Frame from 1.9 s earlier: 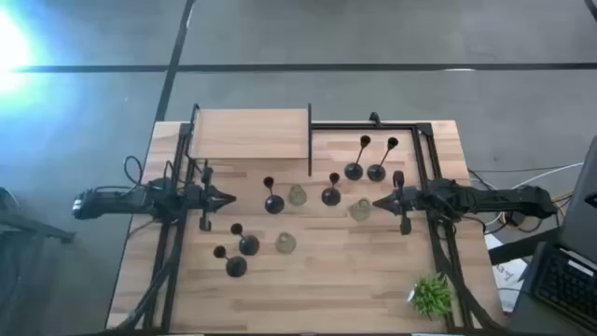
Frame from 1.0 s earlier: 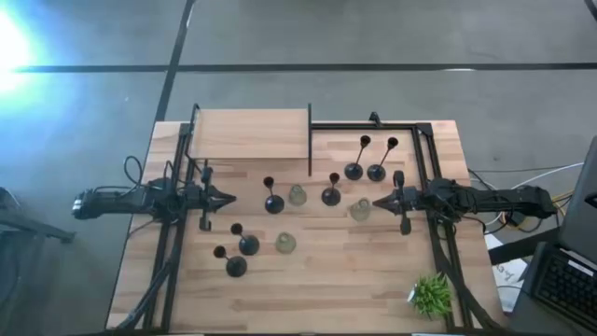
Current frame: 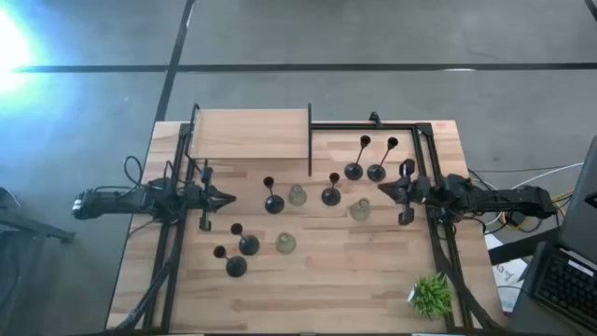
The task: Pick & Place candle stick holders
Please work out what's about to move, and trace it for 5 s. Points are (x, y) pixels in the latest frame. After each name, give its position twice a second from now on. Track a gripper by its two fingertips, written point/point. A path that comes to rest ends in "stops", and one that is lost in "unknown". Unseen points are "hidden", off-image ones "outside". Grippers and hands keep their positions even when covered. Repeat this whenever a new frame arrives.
black candlestick holder: (382, 161) (382, 161) (382, 161) (382, 161) (382, 161) (382, 161) (383, 159) (388, 144) (392, 129) (373, 133) (339, 149)
robot's left gripper: (238, 200)/(238, 202) (238, 199)/(238, 201) (238, 199)/(238, 201) (238, 199)/(238, 201) (238, 199)/(238, 201) (238, 199)/(238, 201) (238, 199)/(238, 201) (238, 199)/(238, 201) (238, 198)/(237, 200) (232, 185)/(232, 187) (229, 172)/(229, 174)
robot's right gripper: (379, 185)/(379, 185) (377, 176)/(377, 176) (384, 164)/(388, 160) (387, 161)/(394, 155) (388, 156)/(394, 152) (385, 153)/(391, 149) (384, 151)/(386, 150) (388, 141)/(388, 141) (398, 118)/(398, 118) (372, 119)/(372, 119) (334, 136)/(334, 136)

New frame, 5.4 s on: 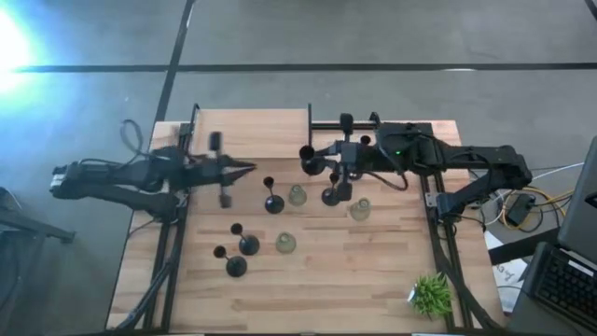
black candlestick holder: (312, 161) (311, 161) (312, 162) (311, 161) (301, 149) (278, 108) (266, 93) (272, 97) (281, 95) (293, 96) (295, 96)
robot's left gripper: (262, 168)/(263, 170) (297, 153)/(298, 165) (315, 156)/(316, 168) (314, 158)/(315, 159) (305, 152)/(306, 154) (278, 97)/(279, 98) (266, 89)/(267, 90) (275, 95)/(275, 96) (283, 93)/(283, 93) (294, 94)/(295, 94) (299, 95)/(299, 96)
robot's right gripper: (309, 155)/(309, 155) (311, 155)/(311, 155) (310, 157)/(310, 157) (310, 157)/(310, 157) (330, 142)/(332, 135) (375, 129)/(380, 121) (383, 132)/(386, 126) stops

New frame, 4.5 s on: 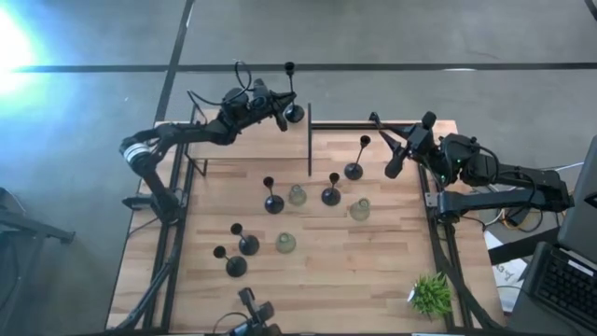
robot's left gripper: (294, 94)/(295, 94) (299, 95)/(299, 96) (299, 96)/(300, 96) (299, 95)/(300, 97) (298, 93)/(300, 97) (287, 93)/(292, 101) (261, 109)/(265, 119) (252, 150)/(251, 161) stops
robot's right gripper: (380, 131)/(384, 126) (380, 131)/(384, 126) (380, 131)/(384, 125) (380, 132)/(384, 127) (379, 133)/(384, 128) (379, 135)/(383, 130) (379, 136)/(382, 131) (379, 136)/(382, 131) (370, 157)/(372, 154) (370, 155)/(376, 150) (359, 152)/(364, 146)

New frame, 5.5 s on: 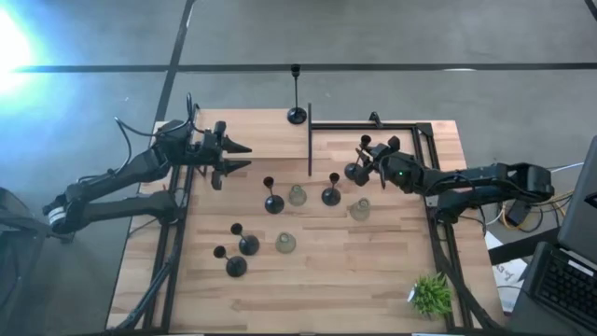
black candlestick holder: (357, 161) (358, 148) (344, 148) (330, 154) (316, 159) (311, 161) (311, 161) (308, 158) (278, 133) (256, 108) (252, 94)
robot's left gripper: (251, 151)/(250, 162) (251, 151)/(250, 162) (252, 144)/(252, 155) (276, 148)/(275, 159) (303, 148)/(301, 160) (316, 153)/(313, 165) (317, 158)/(316, 159) (315, 157)/(315, 158) (285, 133)/(285, 135) (256, 101)/(256, 102) (262, 90)/(263, 91)
robot's right gripper: (355, 148)/(358, 146) (356, 136)/(356, 136) (340, 139)/(340, 139) (308, 156)/(308, 155) (307, 154)/(307, 154) (307, 154)/(307, 154) (306, 154)/(306, 154) (310, 158)/(309, 150) (345, 161)/(345, 151) (358, 152)/(360, 146) (359, 148)/(361, 144)

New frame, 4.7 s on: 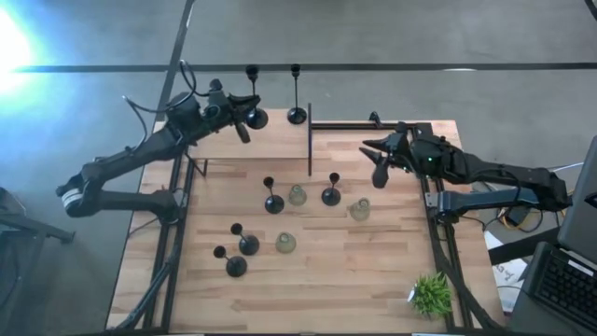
black candlestick holder: (255, 101) (250, 89) (249, 90) (248, 94) stops
robot's left gripper: (259, 97)/(259, 98) (256, 84)/(256, 85) (246, 86)/(247, 87) (251, 90)/(251, 91) (251, 90)/(252, 91) (254, 93)/(254, 93) (251, 94)/(252, 95) (250, 95)/(251, 95) (249, 94)/(255, 99) (238, 98)/(247, 106) (232, 134)/(235, 146)

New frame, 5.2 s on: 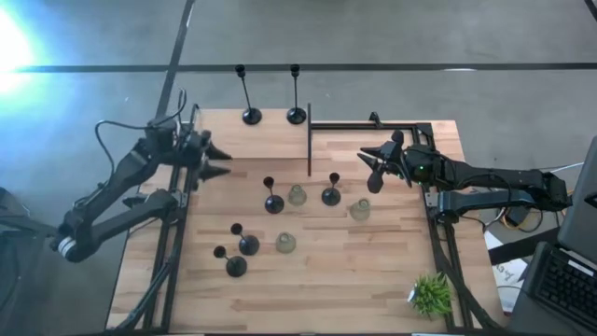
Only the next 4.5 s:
robot's left gripper: (231, 160)/(229, 171) (218, 192)/(214, 201) (214, 195)/(212, 203) (214, 195)/(208, 204) (218, 208)/(211, 217) (234, 215)/(229, 226) (239, 217)/(235, 229) (241, 222)/(236, 234) (245, 227)/(239, 237) (247, 231)/(240, 241)

